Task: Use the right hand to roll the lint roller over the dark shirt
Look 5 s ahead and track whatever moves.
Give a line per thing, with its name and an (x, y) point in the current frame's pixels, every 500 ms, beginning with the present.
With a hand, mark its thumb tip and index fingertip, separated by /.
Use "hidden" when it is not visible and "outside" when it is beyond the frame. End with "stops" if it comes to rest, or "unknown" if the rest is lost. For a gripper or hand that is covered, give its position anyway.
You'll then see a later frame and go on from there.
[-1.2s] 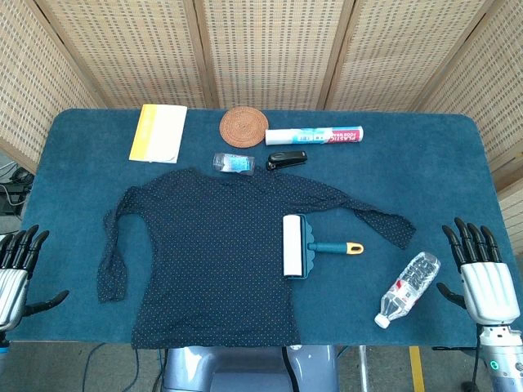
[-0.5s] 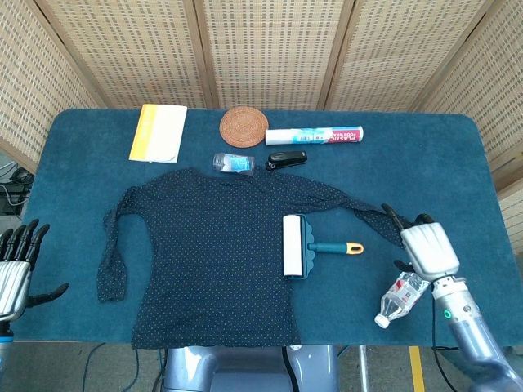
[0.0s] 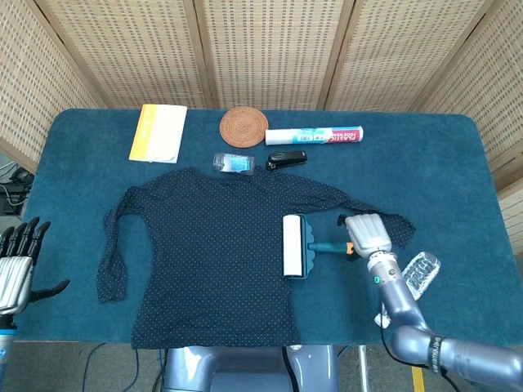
lint roller with teal handle: (307, 247) (307, 247) (307, 247) (306, 244) (298, 226) (293, 208) (284, 208) (264, 231) (244, 264) (251, 261) (278, 230)
right robot hand: (348, 258)/(338, 223) (328, 258)/(323, 229) (328, 259)/(324, 236) (329, 253)/(327, 236) (319, 228)/(317, 213) (313, 195)/(307, 185) (302, 190)/(294, 182) (281, 212)/(272, 206) (261, 241)/(251, 237) (268, 238)/(257, 233) (296, 209)/(286, 204)

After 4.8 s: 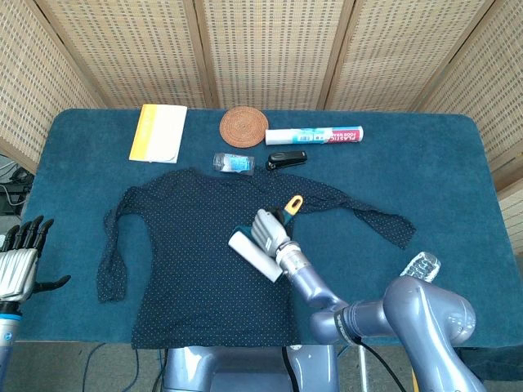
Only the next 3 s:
lint roller with teal handle: (264, 244) (299, 209) (266, 237) (249, 266) (252, 265) (284, 229) (298, 215)
right robot hand: (281, 222)/(270, 217) (318, 190)/(308, 185) (284, 217)/(274, 212) (266, 245)/(256, 241) (267, 244)/(257, 240) (302, 210)/(293, 205) (318, 197)/(309, 192)

